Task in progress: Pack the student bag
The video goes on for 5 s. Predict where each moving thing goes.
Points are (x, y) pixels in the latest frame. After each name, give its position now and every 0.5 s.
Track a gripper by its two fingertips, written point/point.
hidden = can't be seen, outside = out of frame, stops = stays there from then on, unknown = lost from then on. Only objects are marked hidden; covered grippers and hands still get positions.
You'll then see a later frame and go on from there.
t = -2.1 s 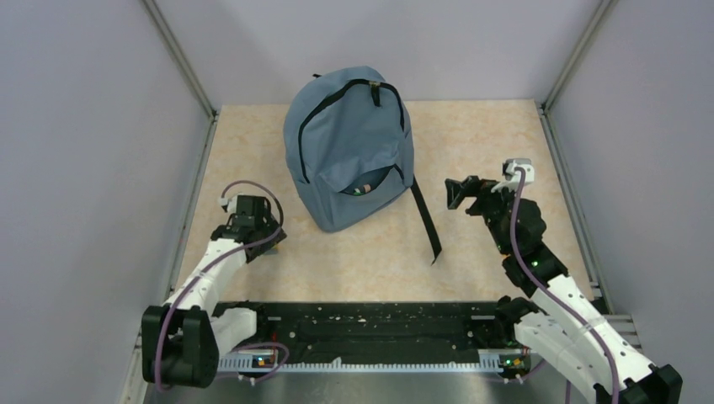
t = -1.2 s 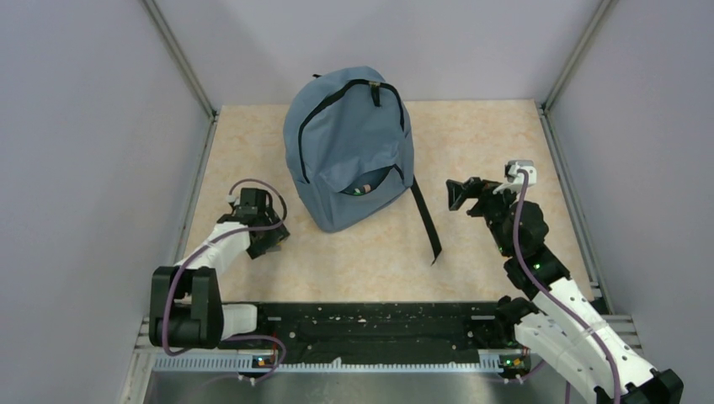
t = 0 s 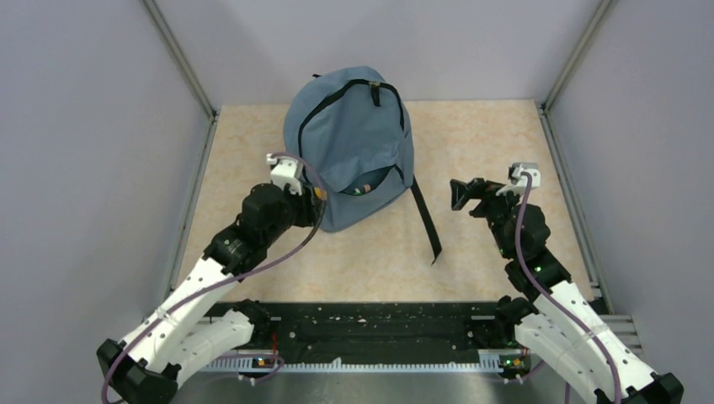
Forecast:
small yellow and grey item: (319, 194) (358, 170) hidden hidden hidden hidden hidden hidden hidden hidden hidden
robot's left gripper: (308, 199)/(324, 202) (348, 165)/(363, 169) (353, 168)/(371, 174) (350, 165)/(372, 173) (322, 157)/(349, 163) (286, 161)/(318, 161) (308, 161)/(308, 161) (297, 166)/(317, 168) (299, 181)/(323, 178) (306, 186)/(328, 179) (314, 184)/(316, 183)
robot's right gripper: (454, 179)/(486, 180) (452, 180)/(483, 181) (439, 183)/(469, 183) (415, 186)/(441, 177) (395, 187)/(414, 175) (391, 171)/(392, 170) (368, 189)/(368, 189) (363, 196)/(371, 188) (387, 178)/(413, 169) (384, 175)/(409, 169) (391, 167)/(392, 167)

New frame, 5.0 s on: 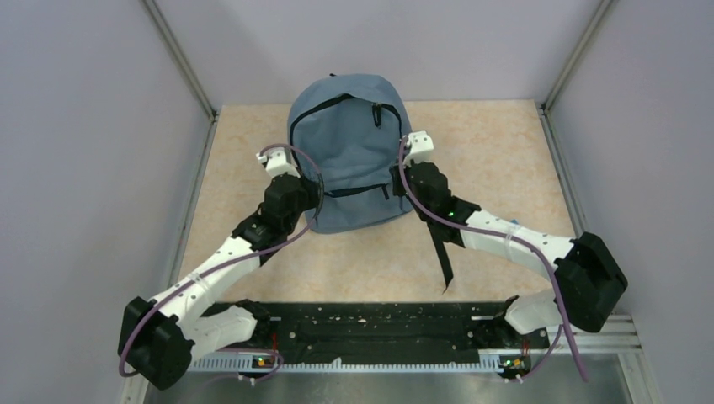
blue-grey backpack: (351, 153) (354, 162) (358, 164) (359, 166) (357, 168) (353, 169) stops
robot's left gripper: (314, 184)/(315, 184) (321, 196)/(321, 196) (329, 200)/(329, 200) (330, 203)/(330, 203) (329, 207)/(329, 207) (332, 210)/(332, 210) stops
robot's right gripper: (392, 167)/(392, 167) (401, 173)/(401, 173) (407, 178)/(411, 177) (396, 219)/(408, 209) (371, 220)/(377, 216) (369, 200)/(375, 197) (367, 196)/(382, 189) (395, 195)/(420, 183) (389, 210)/(403, 201) (390, 200)/(390, 200) (353, 221)/(354, 221)

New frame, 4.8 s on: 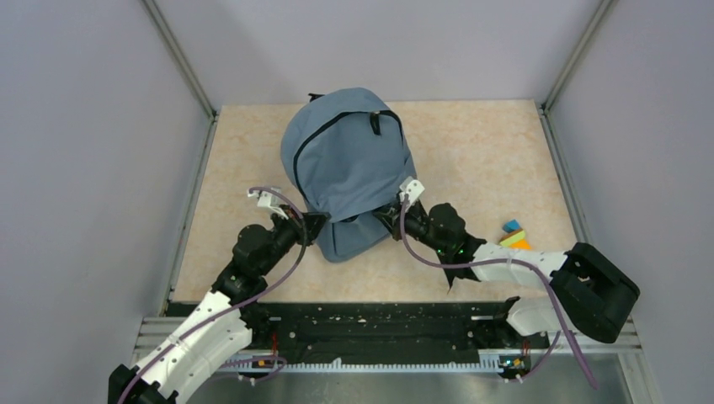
blue-grey backpack: (348, 172) (354, 175) (358, 179) (358, 179) (358, 180) (356, 182) (354, 184) stops
robot's left gripper: (329, 214)/(329, 214) (326, 212)/(326, 212) (297, 200)/(317, 202) (294, 184)/(308, 185) (307, 184)/(307, 184) (304, 184)/(304, 184) (301, 186)/(301, 186) (301, 186)/(301, 186) (301, 186)/(301, 186) (295, 201)/(312, 205) (328, 221)/(339, 226)
robot's right gripper: (373, 212)/(373, 212) (337, 227)/(337, 226) (343, 239)/(343, 239) (348, 240)/(348, 240) (321, 230)/(321, 230) (304, 241)/(309, 232) (363, 233)/(382, 212) (375, 231)/(399, 218) (377, 224)/(388, 220) (390, 223)/(393, 222) (387, 220)/(389, 220)

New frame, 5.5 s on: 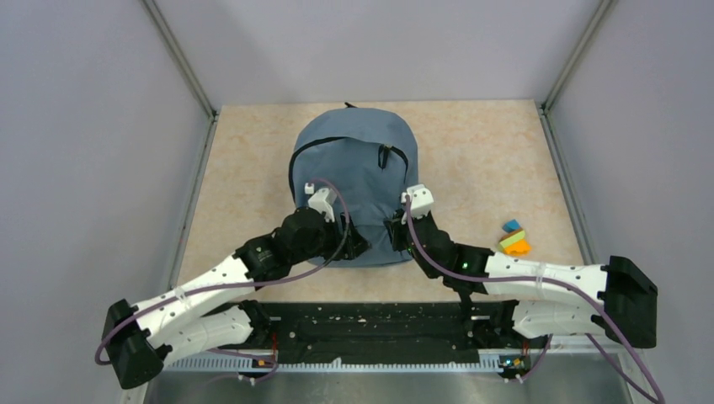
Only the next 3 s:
robot's left gripper: (352, 244)/(370, 245) (345, 230)/(358, 227) (347, 227)/(350, 227) (320, 223)/(320, 223) (307, 224)/(310, 223) (301, 220)/(329, 220) (258, 203)/(291, 198)
robot's right gripper: (385, 219)/(388, 218) (383, 222)/(385, 221) (384, 224)/(386, 223) (389, 222)/(392, 221) (390, 222)/(394, 220) (392, 217)/(423, 203) (454, 187)/(489, 186)

